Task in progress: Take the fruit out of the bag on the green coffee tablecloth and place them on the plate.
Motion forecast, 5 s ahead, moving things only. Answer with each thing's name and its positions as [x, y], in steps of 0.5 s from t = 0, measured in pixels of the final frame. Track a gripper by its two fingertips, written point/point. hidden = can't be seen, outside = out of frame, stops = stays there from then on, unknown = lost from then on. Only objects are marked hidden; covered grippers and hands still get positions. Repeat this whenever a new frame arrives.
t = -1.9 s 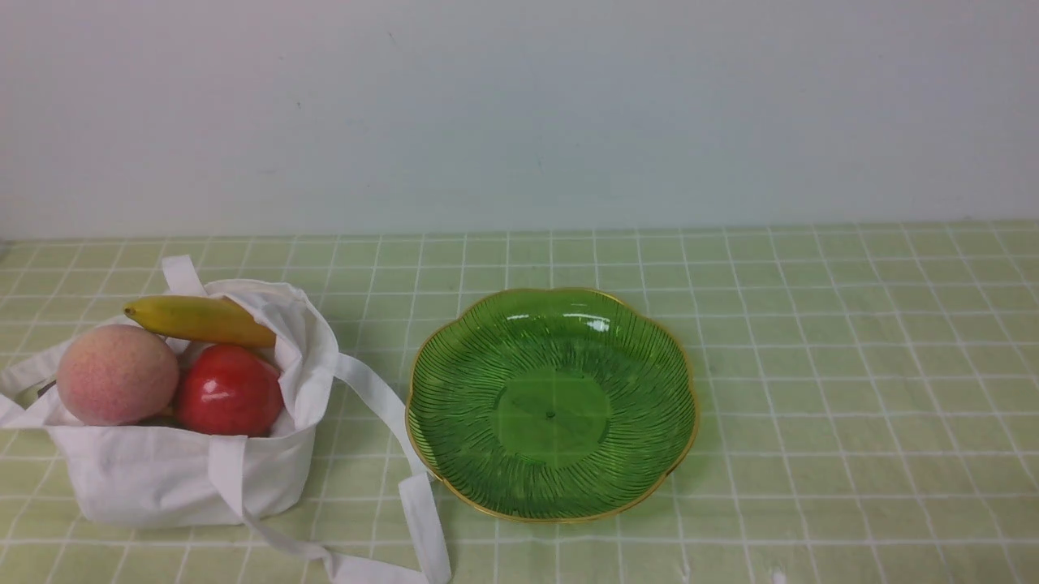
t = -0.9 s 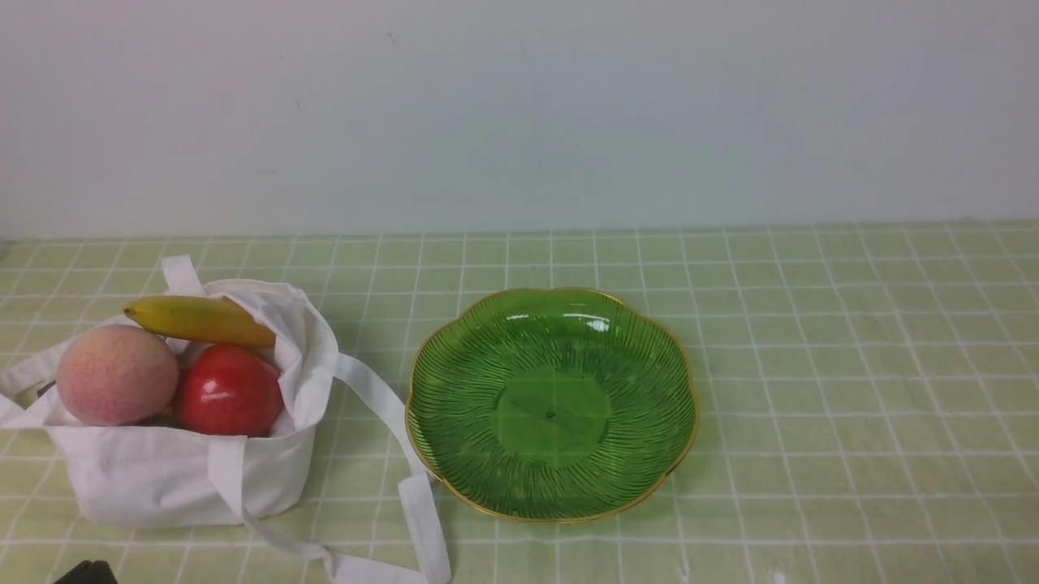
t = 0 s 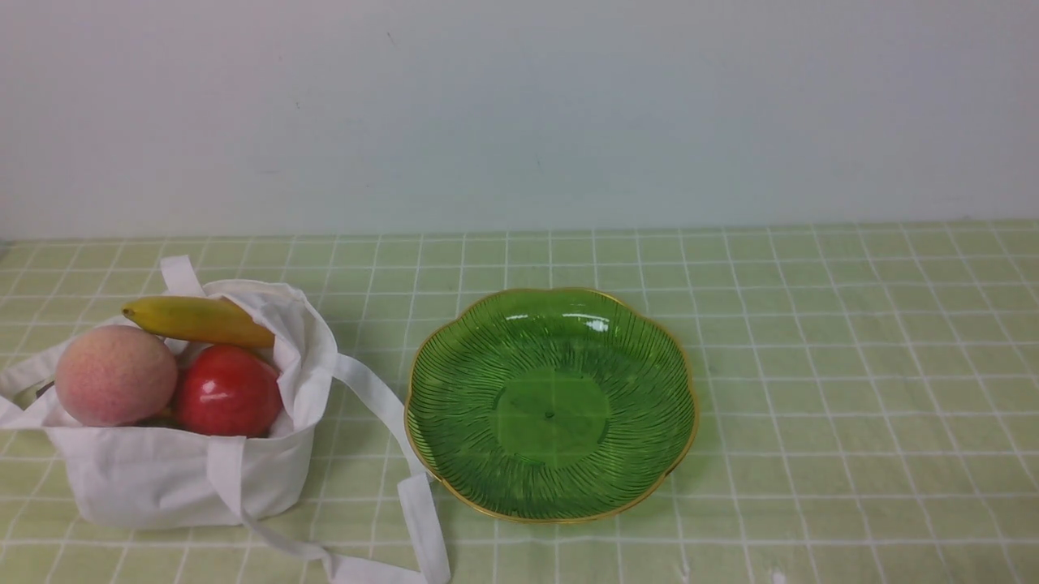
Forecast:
pink peach: [117, 375] [117, 375] [117, 375] [117, 375] [117, 375] [117, 375] [147, 356] [337, 289] [605, 356] [597, 401] [596, 415]
robot's left gripper: outside [122, 302]/[122, 302] [41, 365]/[44, 366] [34, 318]/[37, 317] [50, 308]/[108, 311] [65, 348]/[148, 355] [59, 335]/[135, 342] [294, 256]/[364, 266] [570, 330]/[639, 351] [564, 370]/[636, 388] [581, 311]/[623, 322]

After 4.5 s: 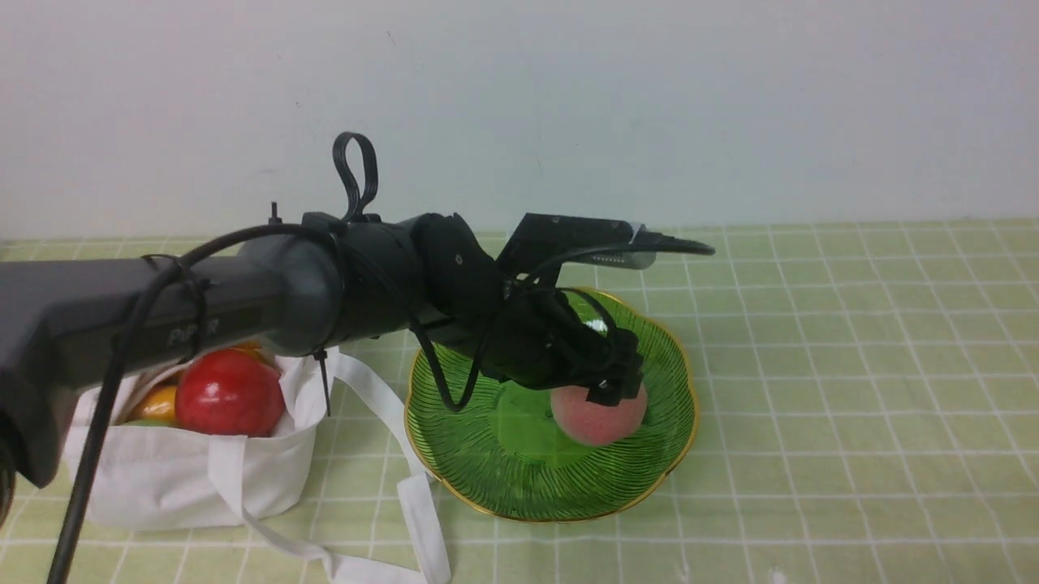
pink peach: [597, 401] [596, 415] [597, 432] [594, 442] [586, 438] stops
robot's left gripper: [564, 370]/[636, 388] [581, 311]/[623, 322] [435, 36]/[435, 36] [233, 181]/[233, 182] [117, 256]/[117, 257] outside outside stops

